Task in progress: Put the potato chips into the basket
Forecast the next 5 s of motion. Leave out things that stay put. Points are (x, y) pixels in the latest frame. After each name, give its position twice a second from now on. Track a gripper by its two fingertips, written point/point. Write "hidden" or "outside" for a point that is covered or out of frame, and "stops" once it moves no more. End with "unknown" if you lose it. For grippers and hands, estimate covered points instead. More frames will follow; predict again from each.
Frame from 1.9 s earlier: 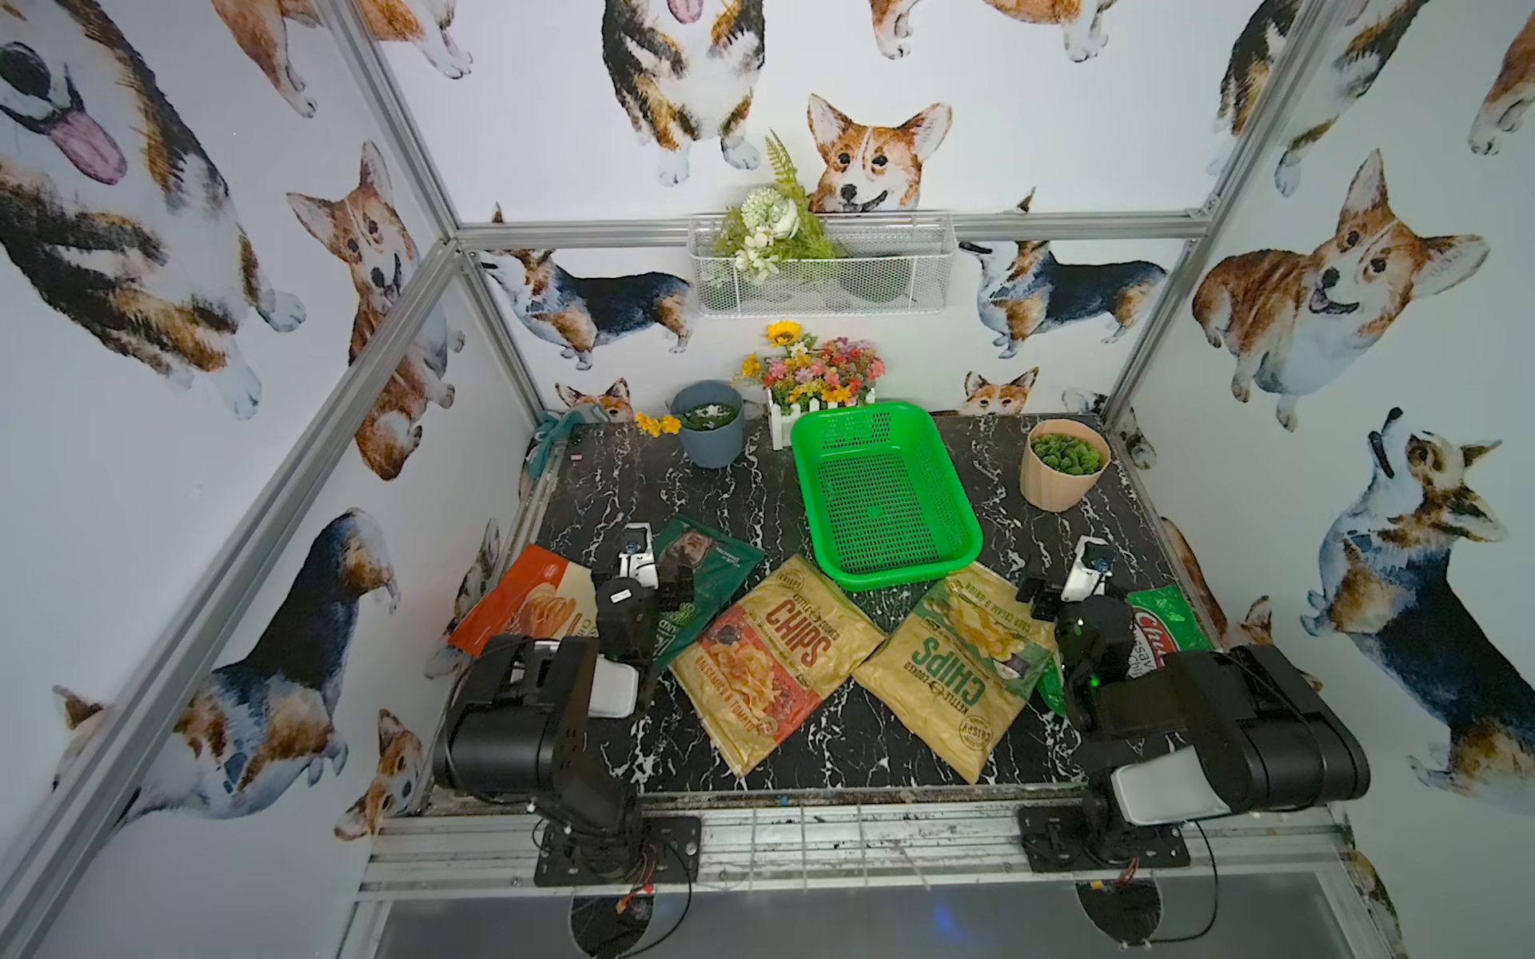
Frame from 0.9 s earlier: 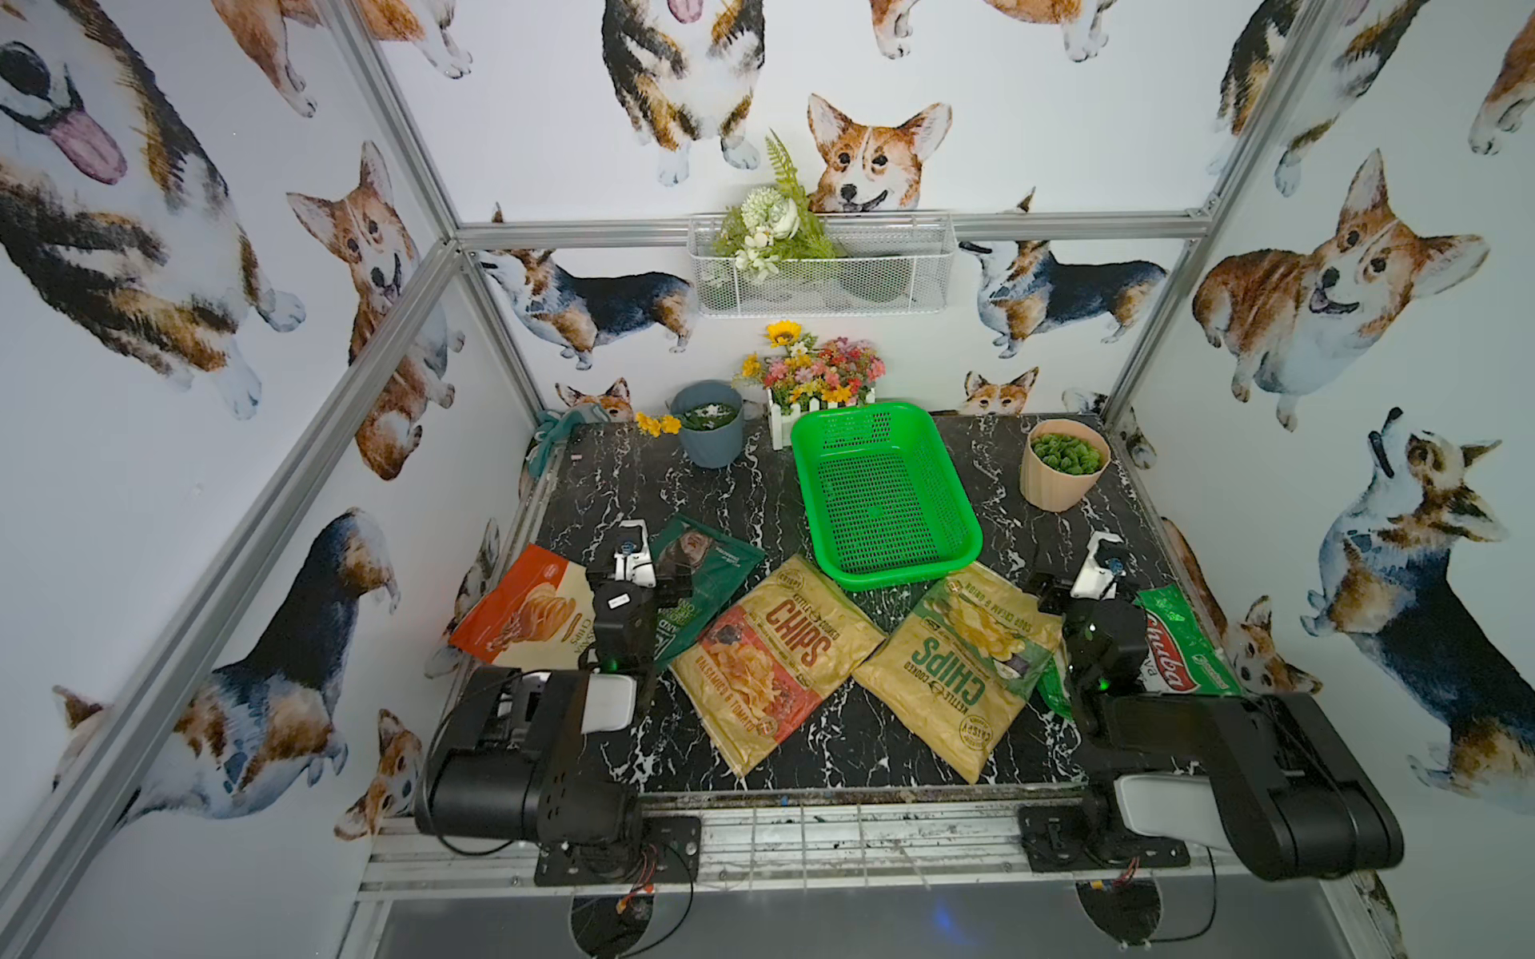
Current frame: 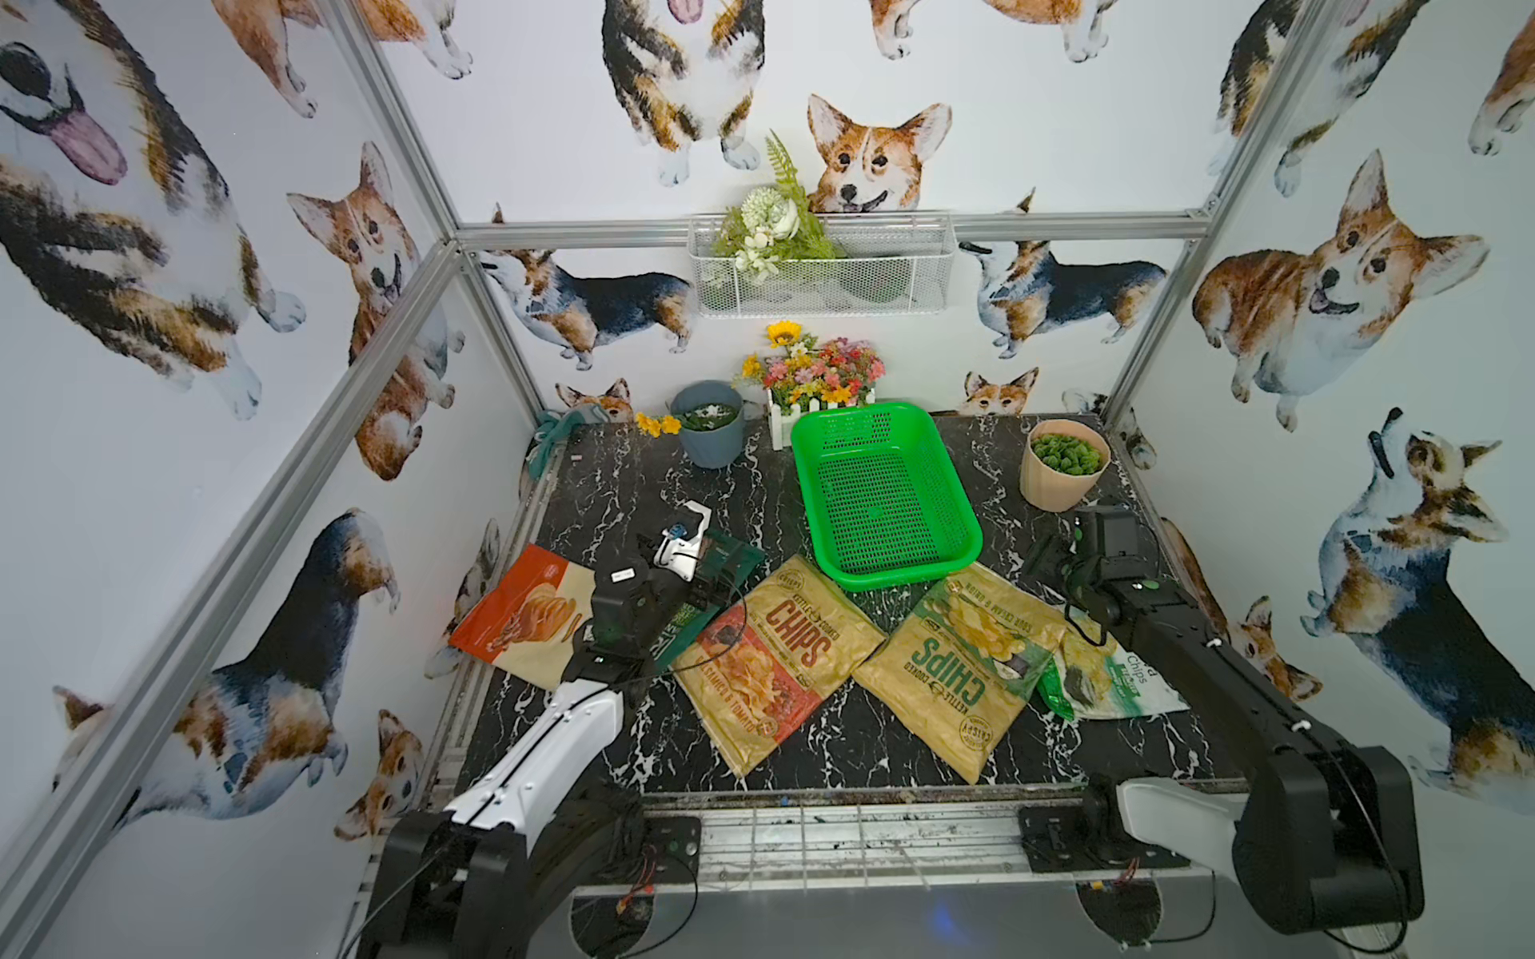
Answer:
tan chips bag with green lettering: (964, 667) (964, 667) (963, 665) (962, 664) (998, 630) (1044, 586) (1006, 554) (948, 523) (890, 493) (885, 485) (870, 494)
robot's left gripper: (686, 519)/(740, 545) (733, 520)/(779, 550) (741, 521)/(787, 552) (739, 523)/(785, 554) (741, 505)/(789, 537) (744, 496)/(791, 530) (743, 482)/(792, 517) (701, 486)/(757, 516) (692, 481)/(750, 510) stops
robot's right gripper: (1032, 549)/(1072, 571) (1033, 593)/(1062, 608) (1042, 585)/(1066, 597) (1040, 608)/(1049, 613) (1068, 569)/(1069, 569) (1095, 516)/(1095, 516) (1097, 437)/(1098, 437) (945, 421)/(946, 421) (890, 414)/(890, 414) (878, 430)/(879, 430) (879, 426)/(879, 426)

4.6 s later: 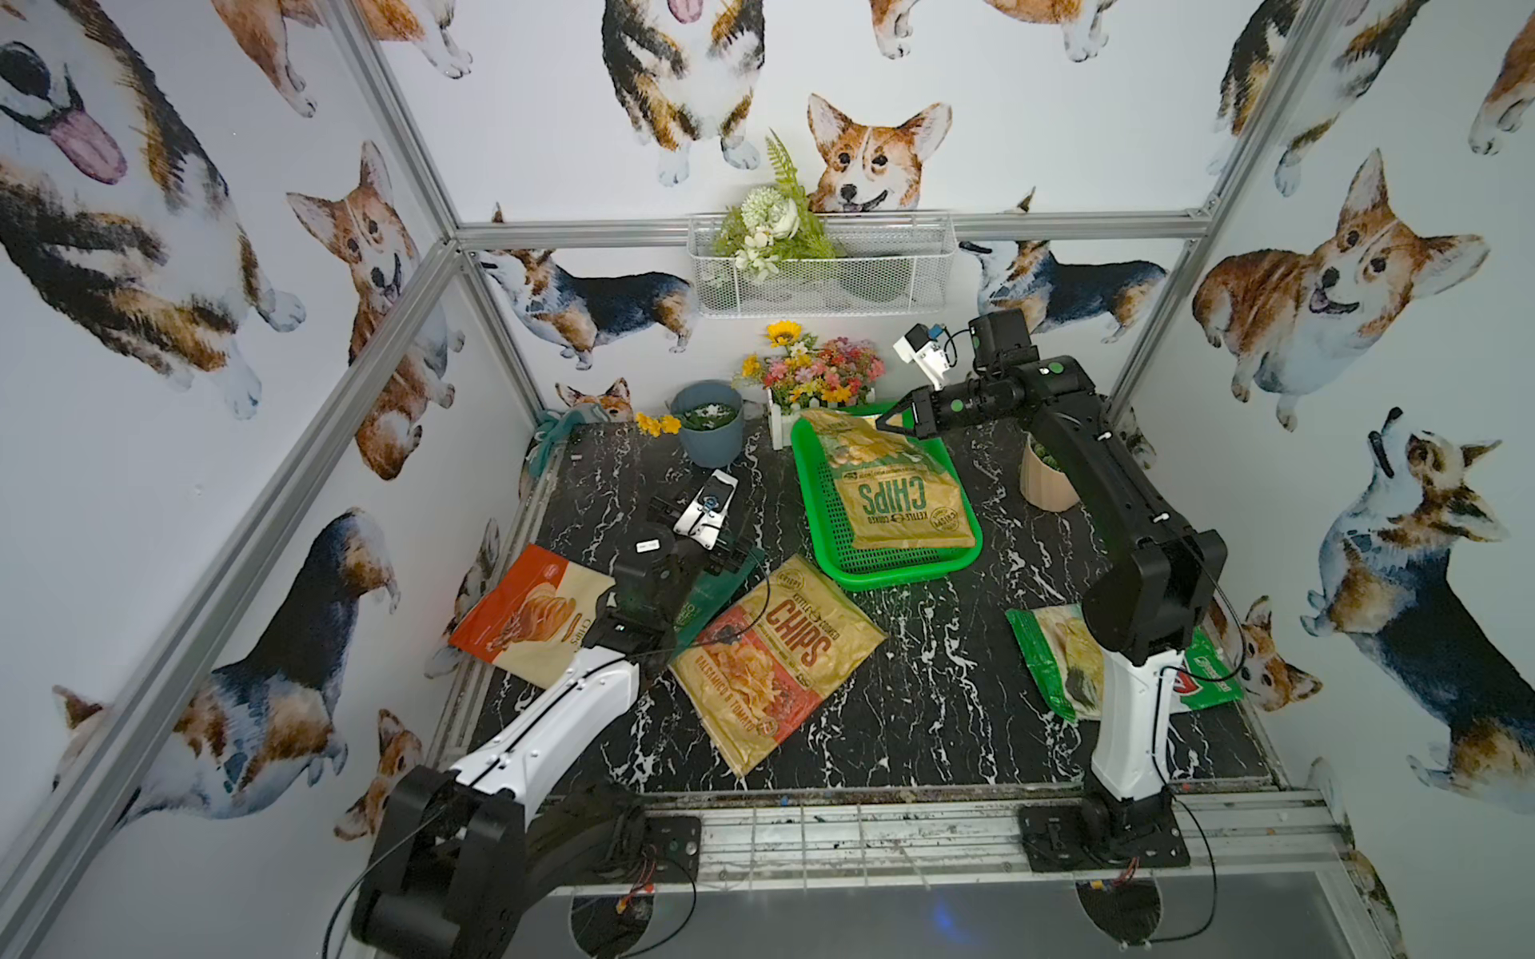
tan chips bag with green lettering: (887, 484) (866, 496) (890, 491) (889, 495) (887, 499) (883, 496) (879, 491) (878, 487) (881, 492) (889, 510) (891, 520)
robot's right gripper: (877, 424)/(878, 424) (879, 427)/(880, 427) (894, 430)/(894, 431) (884, 440)/(884, 440) (873, 440)/(874, 441) (875, 442)/(875, 442) (869, 440)/(907, 438) (874, 509)/(913, 502) (875, 528)/(900, 523) (871, 530)/(901, 526) (856, 499)/(888, 497)

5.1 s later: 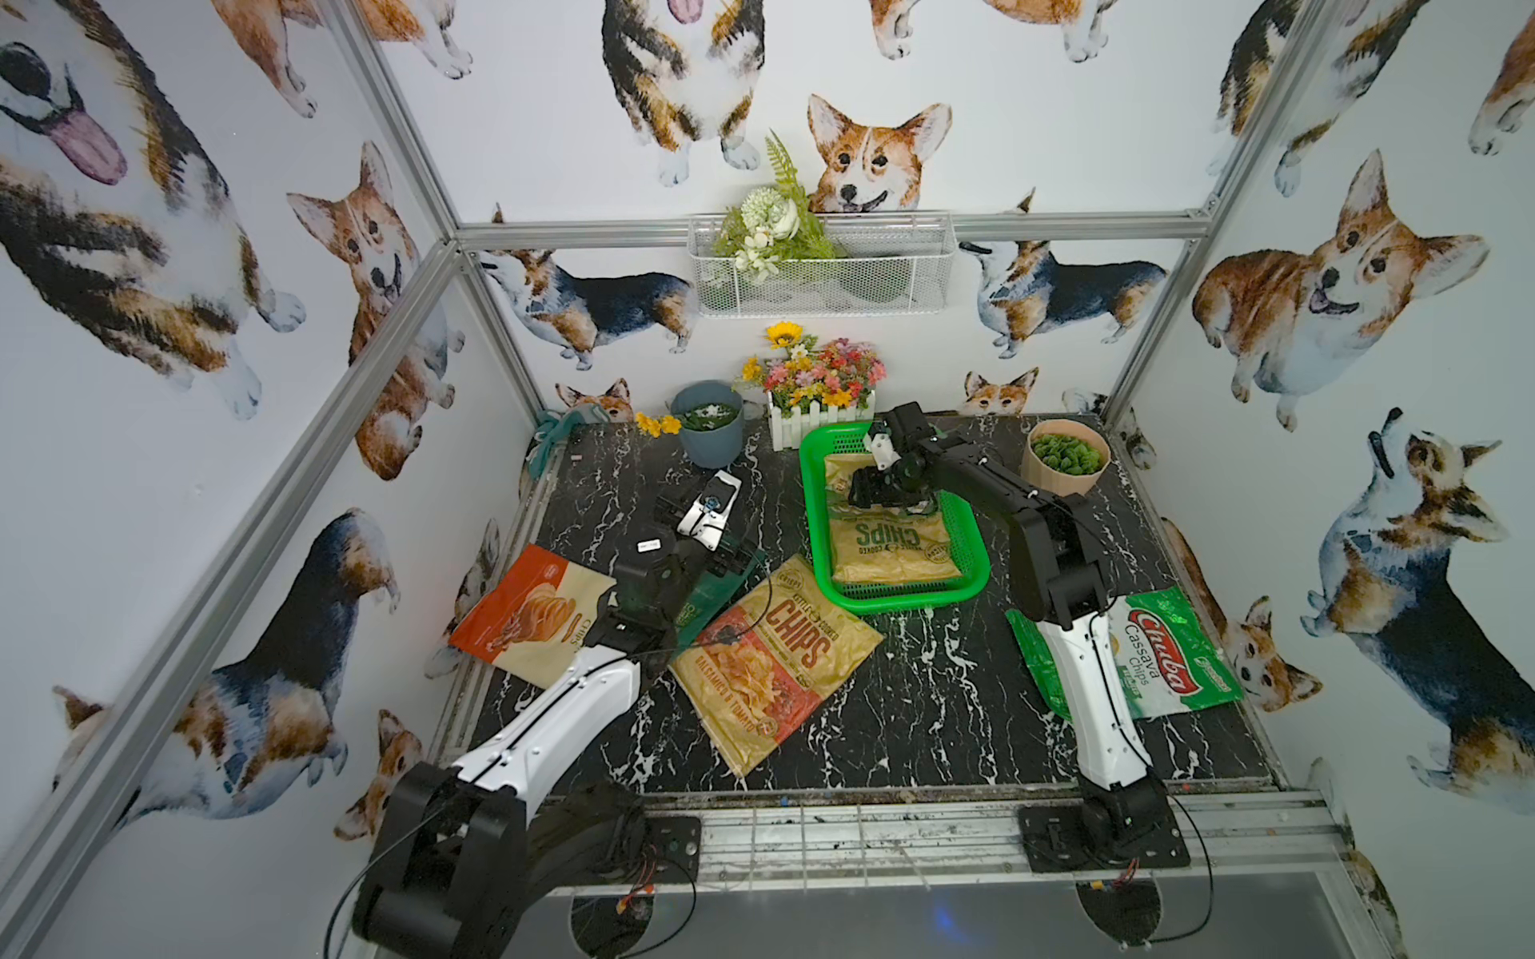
tan and red chips bag: (775, 662) (775, 662) (775, 662) (775, 662) (775, 662) (772, 659) (743, 627) (726, 538) (810, 493) (870, 488) (882, 502)
robot's left gripper: (700, 481)/(757, 512) (697, 472)/(754, 495) (661, 622)/(705, 598) (667, 678)/(709, 644) (675, 681)/(719, 646) (703, 678)/(723, 664) (690, 635)/(694, 633) (672, 531)/(676, 529) (780, 453)/(784, 451) (843, 488)/(844, 484) (866, 498)/(868, 495)
robot's right gripper: (850, 502)/(879, 501) (843, 474)/(869, 475) (854, 485)/(883, 486) (849, 489)/(877, 489) (849, 492)/(878, 492) (845, 481)/(874, 480) (859, 487)/(890, 486) (865, 471)/(895, 469) (950, 429)/(979, 438) (976, 431)/(1003, 443) (987, 432)/(1013, 444)

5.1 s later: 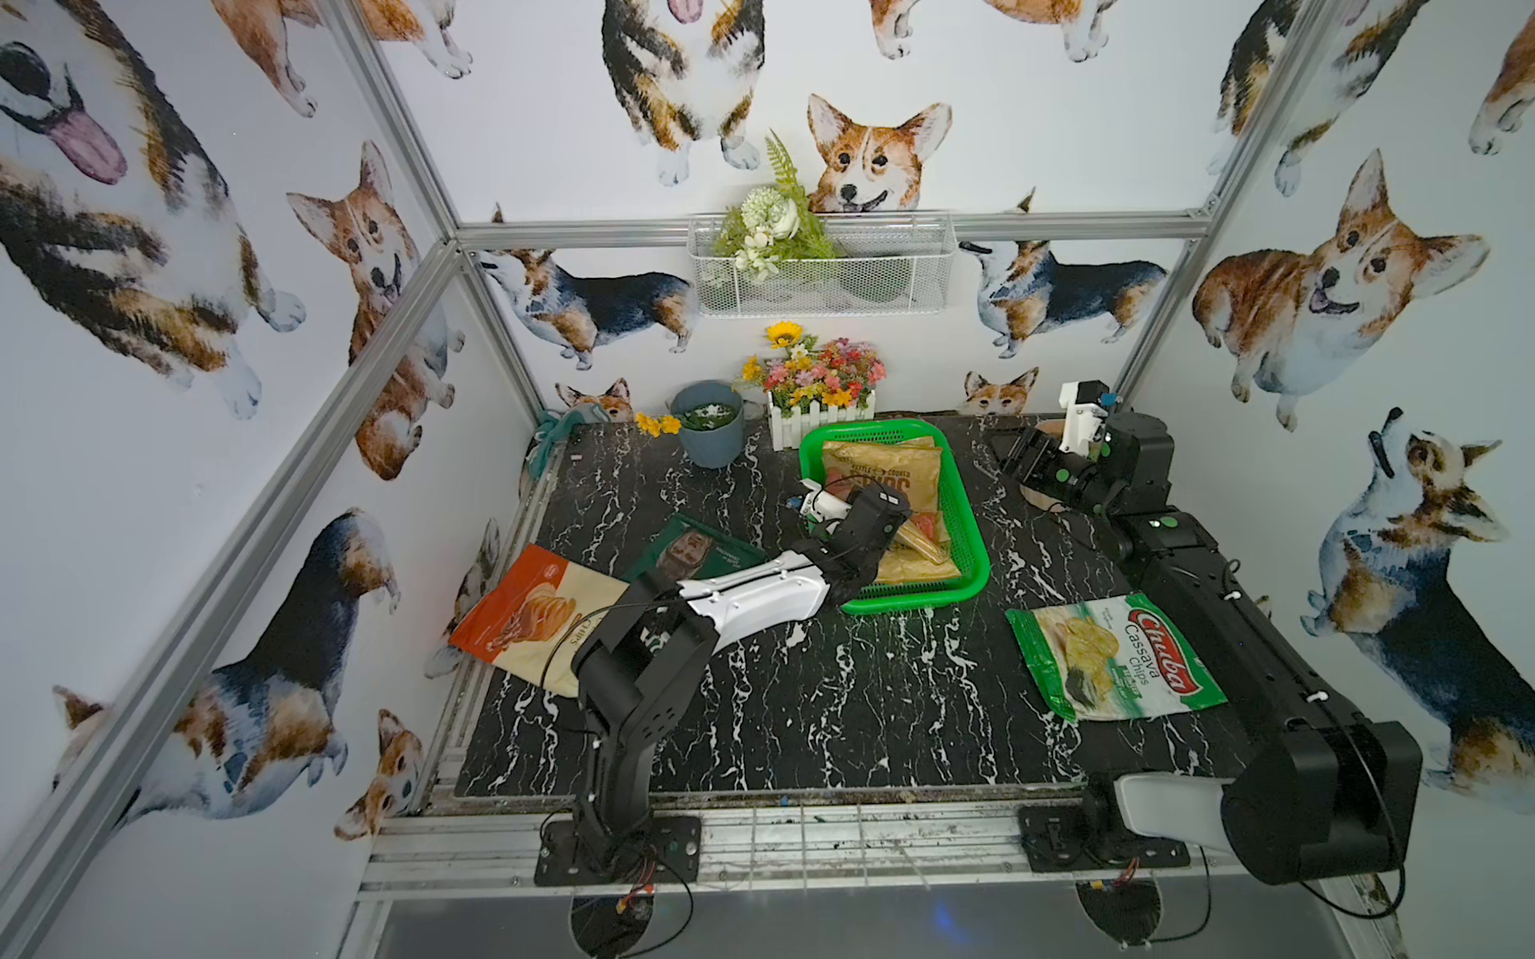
green and white Chuba chips bag: (1125, 657) (1125, 657) (1125, 657) (1125, 657) (1125, 657) (1125, 657) (1125, 657) (1125, 655) (1131, 630) (1151, 578) (991, 456)
robot's left gripper: (867, 498)/(869, 494) (864, 498)/(865, 495) (875, 513)/(885, 486) (834, 502)/(852, 472) (762, 514)/(780, 485) (779, 498)/(804, 473) (885, 486)/(920, 492) (894, 516)/(927, 526) (877, 516)/(912, 525) (860, 508)/(897, 516) (789, 483)/(830, 486)
robot's right gripper: (987, 434)/(1013, 446) (987, 438)/(1013, 450) (982, 441)/(1008, 454) (886, 497)/(915, 501) (867, 566)/(899, 563) (875, 531)/(914, 527) (1051, 552)/(1090, 590) (1065, 623)/(1096, 674) (1081, 643)/(1083, 646) (1105, 586)/(1108, 592) (949, 468)/(954, 471)

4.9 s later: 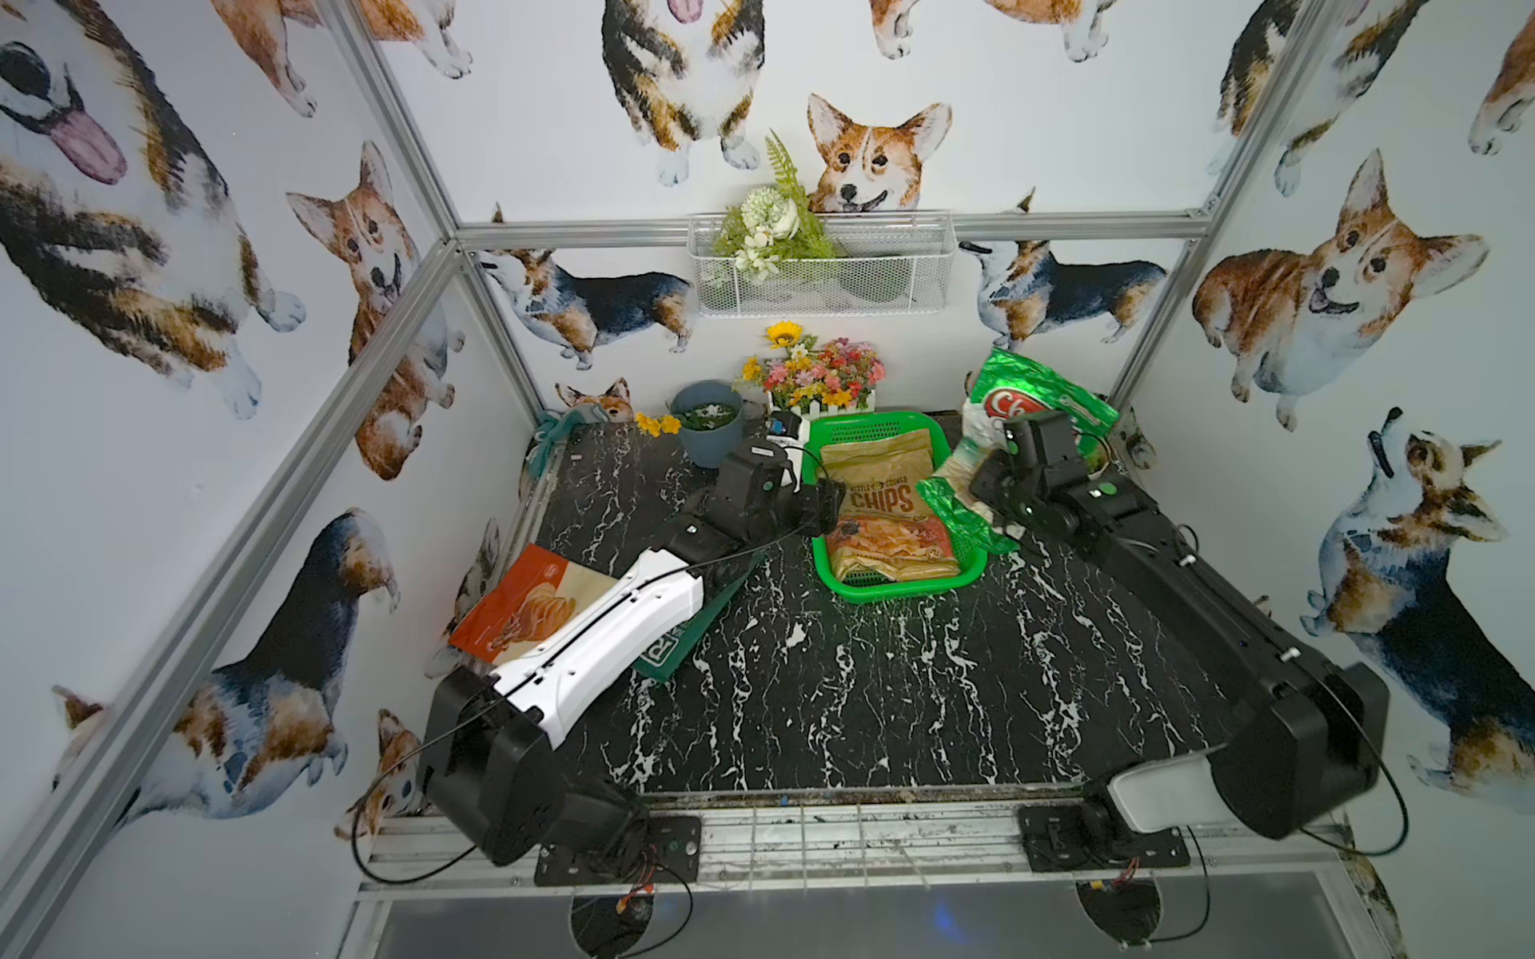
green and white Chuba chips bag: (1014, 456) (895, 460) (893, 484) (890, 491) (882, 503) stops
robot's left gripper: (804, 484)/(844, 489) (738, 483)/(783, 482) (719, 486)/(765, 483) (721, 497)/(765, 491) (706, 504)/(752, 497) (703, 507)/(748, 499) (693, 514)/(734, 499) (641, 552)/(676, 523) (543, 585)/(567, 541) (515, 628)/(533, 580) (505, 684)/(520, 634)
robot's right gripper: (986, 478)/(991, 482) (888, 484)/(894, 485) (873, 509)/(901, 512) (873, 482)/(902, 486) (843, 508)/(866, 512) (844, 501)/(870, 504) (854, 529)/(881, 532) (840, 484)/(870, 488) (837, 495)/(866, 500) (829, 502)/(858, 507) (824, 506)/(852, 511)

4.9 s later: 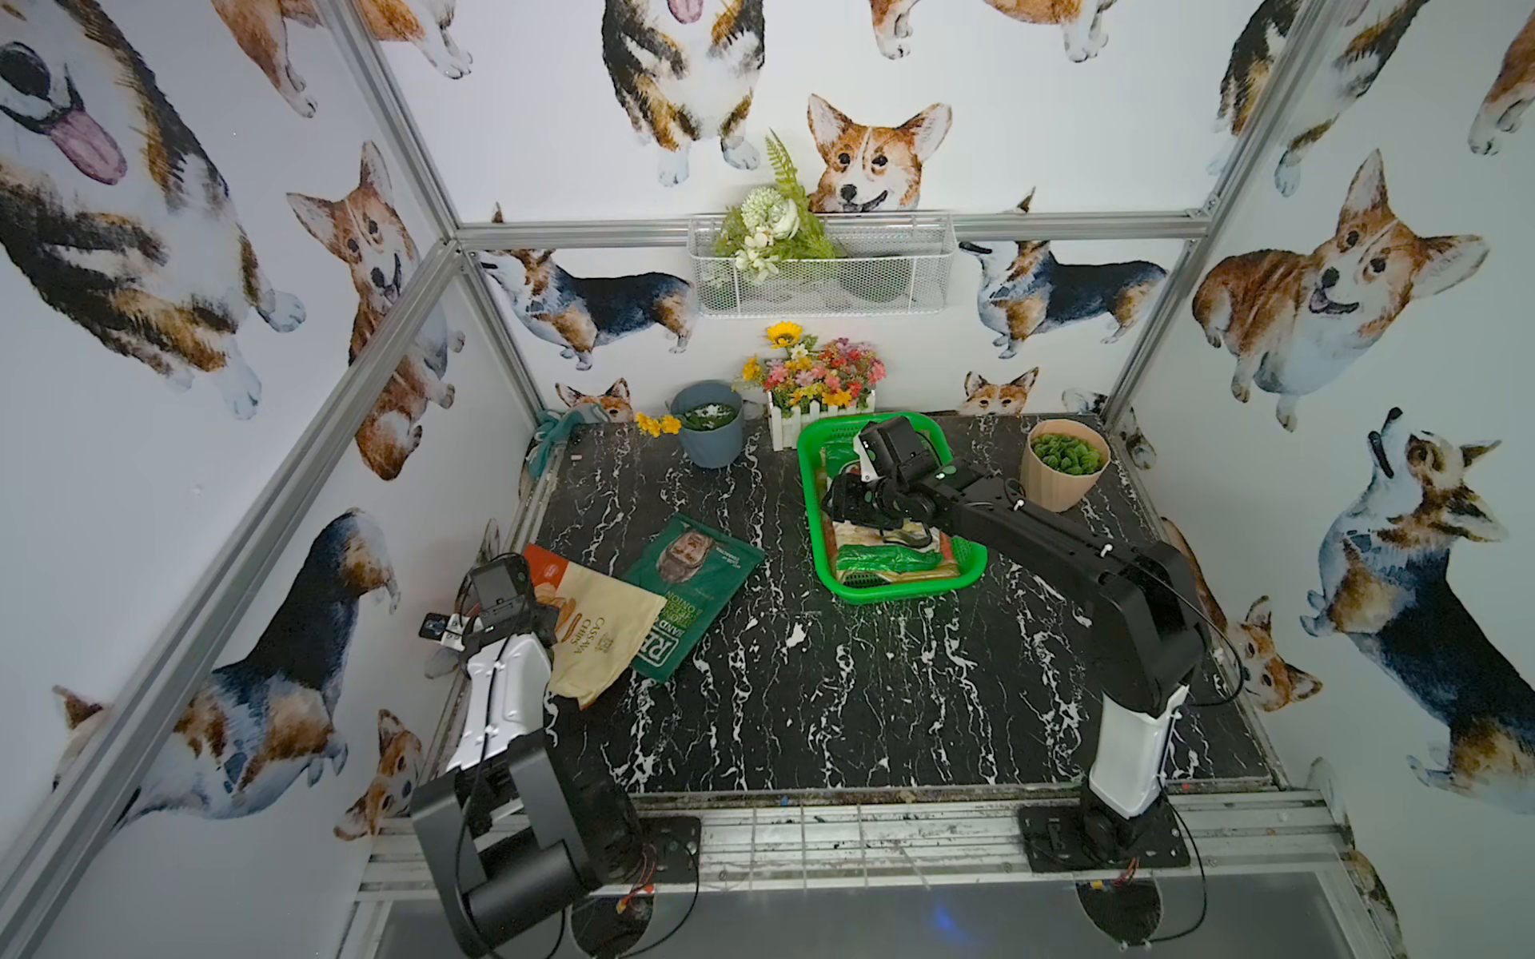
orange and cream chips bag: (556, 623) (556, 623) (557, 622) (558, 619) (559, 616) (557, 564) (662, 490) (814, 445) (863, 467) (891, 485) (888, 484)
robot's left gripper: (509, 674)/(526, 625) (516, 681)/(531, 636) (542, 690)/(553, 645) (552, 698)/(560, 659) (557, 664)/(560, 656) (536, 585)/(539, 578) (619, 513)/(622, 508) (780, 465)/(785, 461) (844, 470)/(848, 467) (851, 513)/(854, 508) (853, 501)/(857, 497)
robot's right gripper: (824, 505)/(852, 510) (825, 509)/(853, 515) (823, 519)/(851, 524) (821, 518)/(849, 523) (819, 516)/(846, 521) (821, 506)/(849, 512) (873, 479)/(898, 488) (938, 457)/(961, 471) (984, 458)/(1007, 473) (981, 469)/(1005, 485) (960, 483)/(982, 498)

